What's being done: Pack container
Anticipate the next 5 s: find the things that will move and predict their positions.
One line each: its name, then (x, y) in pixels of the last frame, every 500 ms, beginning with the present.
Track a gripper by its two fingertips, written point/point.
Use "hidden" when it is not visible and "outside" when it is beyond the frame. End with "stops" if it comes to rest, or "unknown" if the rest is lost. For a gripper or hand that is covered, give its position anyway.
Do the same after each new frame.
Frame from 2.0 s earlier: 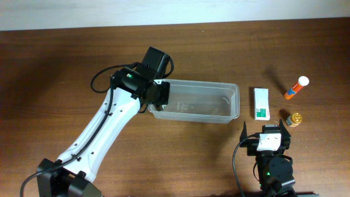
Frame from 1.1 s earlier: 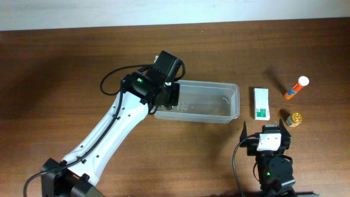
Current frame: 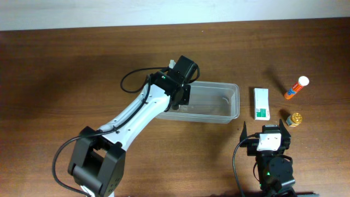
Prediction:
robot's left gripper: (173, 95)/(179, 95) (175, 96)/(181, 97) (173, 96)/(181, 97) (171, 96)/(182, 98) (172, 84)/(184, 87) (126, 71)/(155, 72) (66, 79)/(96, 72) stops
robot's right gripper: (246, 123)/(276, 121) (246, 123)/(276, 121) (246, 123)/(276, 121) (246, 123)/(276, 121) (246, 123)/(276, 121) (246, 123)/(276, 121) (246, 123)/(276, 121) (246, 123)/(276, 121) (228, 126)/(255, 117) (245, 92)/(279, 86) (282, 54)/(318, 60)

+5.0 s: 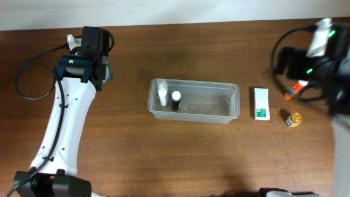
robot's right gripper: (282, 54)/(318, 60) (309, 63)/(338, 75) (297, 71)/(323, 80) (293, 72)/(318, 81) (289, 77)/(313, 85) (293, 79)/(309, 84) (295, 81)/(306, 85) (295, 82)/(306, 86) stops

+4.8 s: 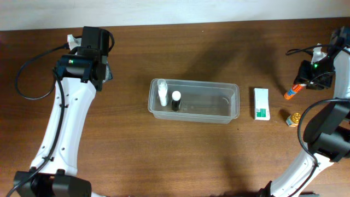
orange tube with white cap: (296, 88) (296, 88) (297, 88) (297, 88) (292, 84) (282, 80) (238, 88) (197, 99) (173, 108) (170, 106) (170, 104)
robot's right gripper: (294, 83)/(303, 86) (293, 83)/(304, 87) (296, 84)/(301, 86) (295, 84)/(301, 86) (290, 76)/(296, 78) (280, 74)/(286, 75) (241, 82)/(248, 81) (189, 95)/(196, 92) (165, 101)/(170, 97) (160, 99)/(166, 96) (161, 97)/(167, 94)

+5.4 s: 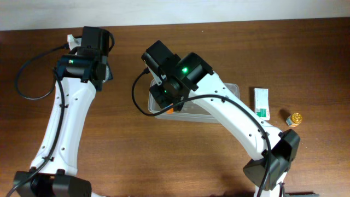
orange tube with white cap: (170, 103) (169, 103) (169, 102) (169, 102) (169, 101) (168, 101) (168, 101) (166, 101) (162, 103) hidden hidden
robot's right gripper: (161, 97)/(166, 94) (160, 96)/(165, 92) (159, 97)/(164, 93) (160, 95)/(164, 92) (159, 95)/(164, 92) (159, 95)/(164, 92) (159, 96)/(163, 92) (156, 97)/(160, 93) (152, 100)/(156, 97) (155, 106)/(159, 102) (154, 106)/(159, 102)

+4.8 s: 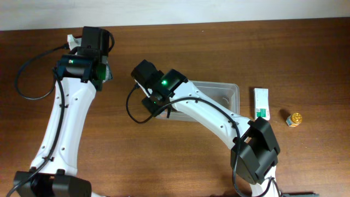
robot's right gripper: (154, 106)/(158, 102) (155, 107)/(159, 103) (156, 108)/(162, 103) (155, 109)/(164, 101) (154, 103)/(164, 95) (170, 101)/(183, 92) (237, 84)/(255, 84) (272, 99)/(297, 111) (289, 107)/(310, 125) (285, 109)/(305, 126) (288, 115)/(299, 124)

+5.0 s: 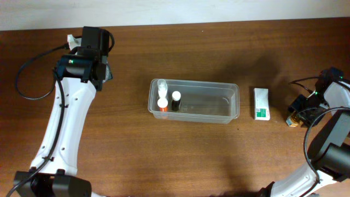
small jar with gold lid: (294, 120) (294, 120) (294, 120) (301, 112) (287, 103) (242, 95) (205, 97) (196, 100) (192, 101) stops
robot's right gripper: (288, 115)/(299, 124) (287, 116)/(297, 124) (288, 115)/(297, 123) (288, 119)/(293, 124) (295, 86)/(303, 91) (235, 85)/(244, 87) (199, 96)/(207, 96) (189, 101)/(197, 101) stops

